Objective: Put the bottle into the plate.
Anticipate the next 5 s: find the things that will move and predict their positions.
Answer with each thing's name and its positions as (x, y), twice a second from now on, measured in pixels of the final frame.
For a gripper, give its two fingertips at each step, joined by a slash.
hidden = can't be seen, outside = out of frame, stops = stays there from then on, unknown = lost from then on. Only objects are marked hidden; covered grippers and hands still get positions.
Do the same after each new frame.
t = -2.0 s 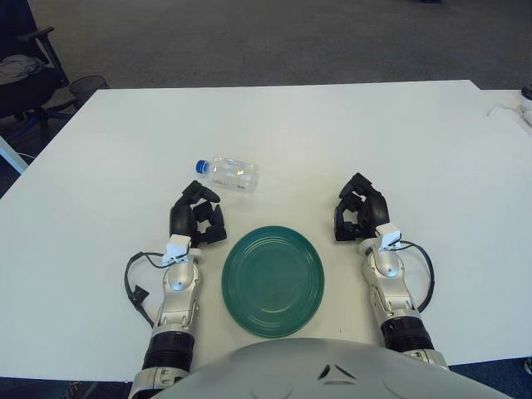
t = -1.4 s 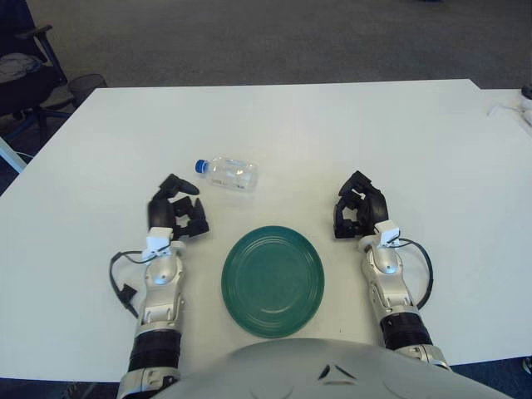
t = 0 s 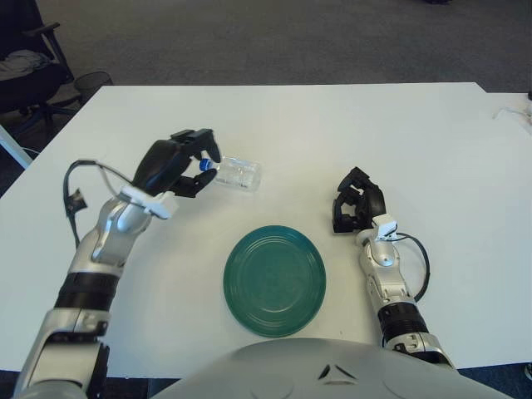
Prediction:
left gripper: (215, 170)/(219, 161) (216, 177)/(227, 150) (216, 183)/(235, 139) (217, 190)/(243, 128) (219, 190)/(244, 130) (220, 195)/(248, 138) (223, 200)/(255, 145) (230, 204)/(263, 151) (237, 205)/(268, 153) (239, 199)/(265, 149) (237, 196)/(260, 147)

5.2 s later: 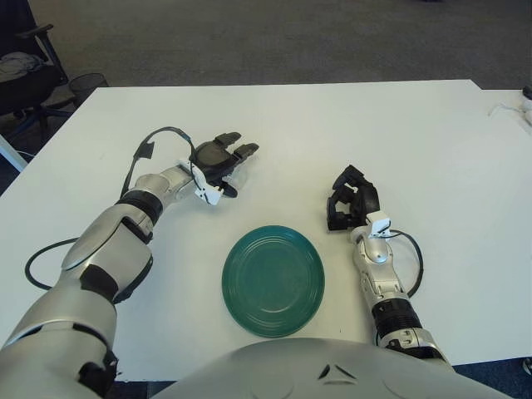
clear plastic bottle with blue cap: (221, 171) (218, 170) (215, 170) (213, 170) (214, 170) (214, 169) (214, 170) (213, 175) (211, 171) stops
left gripper: (235, 195)/(258, 147) (232, 196)/(254, 149) (230, 197)/(250, 150) (229, 195)/(246, 151) (226, 192)/(240, 152) (223, 188)/(235, 152) (217, 186)/(231, 154) (207, 187)/(229, 158) (206, 183)/(226, 155) stops

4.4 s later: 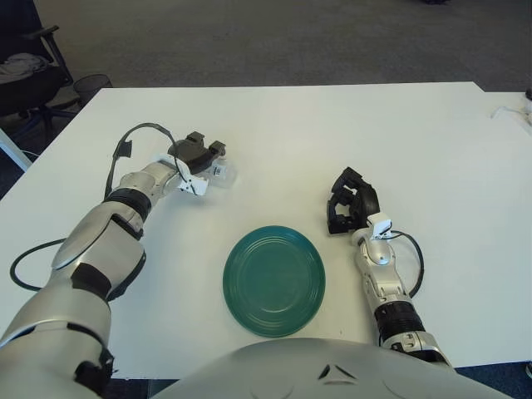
clear plastic bottle with blue cap: (209, 169) (211, 170) (213, 171) (214, 171) (218, 164) (242, 148) (265, 183) (275, 218) (274, 239) (272, 251) (269, 257)
left gripper: (205, 180)/(224, 153) (208, 182)/(225, 156) (211, 183)/(226, 158) (212, 184)/(226, 160) (215, 177)/(231, 153) (236, 162)/(262, 137) (253, 192)/(287, 176) (261, 221)/(299, 211) (261, 240)/(299, 235) (260, 251)/(298, 250) (257, 257)/(296, 258)

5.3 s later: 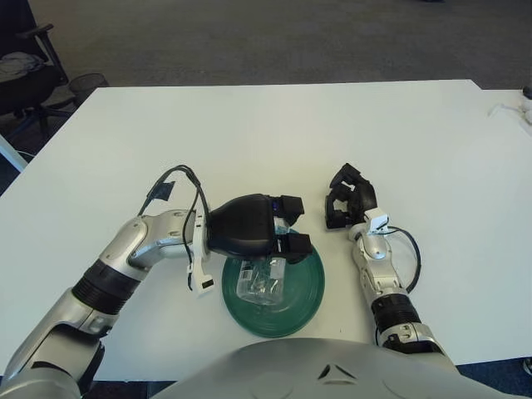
clear plastic bottle with blue cap: (266, 259) (262, 258) (277, 259) (284, 260) (287, 260) (284, 260) (284, 259) (286, 258) (289, 256) (286, 258) (283, 260)
left gripper: (254, 259)/(293, 261) (250, 259)/(292, 261) (248, 259)/(310, 252) (248, 266)/(319, 249) (245, 250)/(311, 216) (240, 203)/(277, 138) (234, 182)/(253, 118) (227, 178)/(235, 136) (221, 174)/(218, 154) (214, 175)/(217, 165) (209, 177)/(221, 173)

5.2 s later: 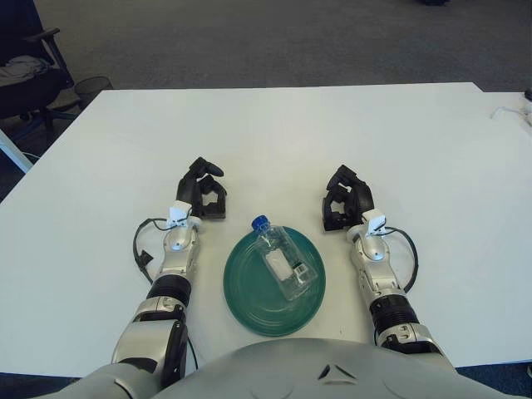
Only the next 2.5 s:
clear plastic bottle with blue cap: (283, 260) (286, 258) (290, 262) (294, 268) stops
round green plate: (274, 282) (274, 282) (281, 287) (290, 293) stops
left gripper: (210, 178)/(223, 175) (213, 181)/(226, 177) (223, 199)/(233, 192) (234, 219)/(240, 209) (229, 218)/(237, 208) (224, 216)/(233, 206)

